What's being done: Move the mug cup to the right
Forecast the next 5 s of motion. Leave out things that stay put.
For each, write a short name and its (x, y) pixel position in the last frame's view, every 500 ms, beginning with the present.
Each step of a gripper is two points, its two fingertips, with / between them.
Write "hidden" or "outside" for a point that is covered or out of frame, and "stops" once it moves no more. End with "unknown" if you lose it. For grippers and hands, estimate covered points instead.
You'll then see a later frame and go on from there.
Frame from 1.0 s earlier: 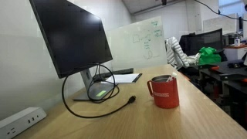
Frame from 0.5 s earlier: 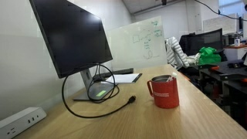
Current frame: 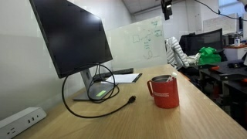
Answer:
red mug: (164, 92) (164, 92) (164, 92) (164, 92) (164, 92) (164, 91) (163, 89) (155, 76) (149, 67) (153, 70) (154, 73)
white marker: (167, 85) (167, 85) (167, 85) (167, 85) (165, 86) (166, 85) (165, 83) (156, 71) (151, 63) (154, 67) (154, 70)
gripper: (167, 20)/(169, 16) (173, 44)/(175, 41) (172, 60)/(173, 61) (170, 71)/(170, 75) (165, 78)/(164, 84) (166, 85)/(165, 87) (165, 86)/(165, 86) (156, 73)/(156, 74) (151, 64)/(151, 64) (156, 68)/(155, 68) (157, 70)/(157, 70)

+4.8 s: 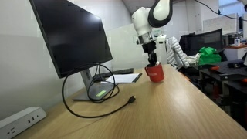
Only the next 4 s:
red mug: (155, 73) (152, 74) (155, 73) (156, 71) (159, 71) (160, 72) stops
gripper: (157, 69)/(156, 70) (156, 71)/(155, 71) (159, 71)/(158, 71) (162, 69)/(162, 69) (165, 68)/(164, 69) (166, 69)/(165, 70) (166, 70)/(166, 71) (167, 69)/(161, 71) (166, 63)/(156, 66)

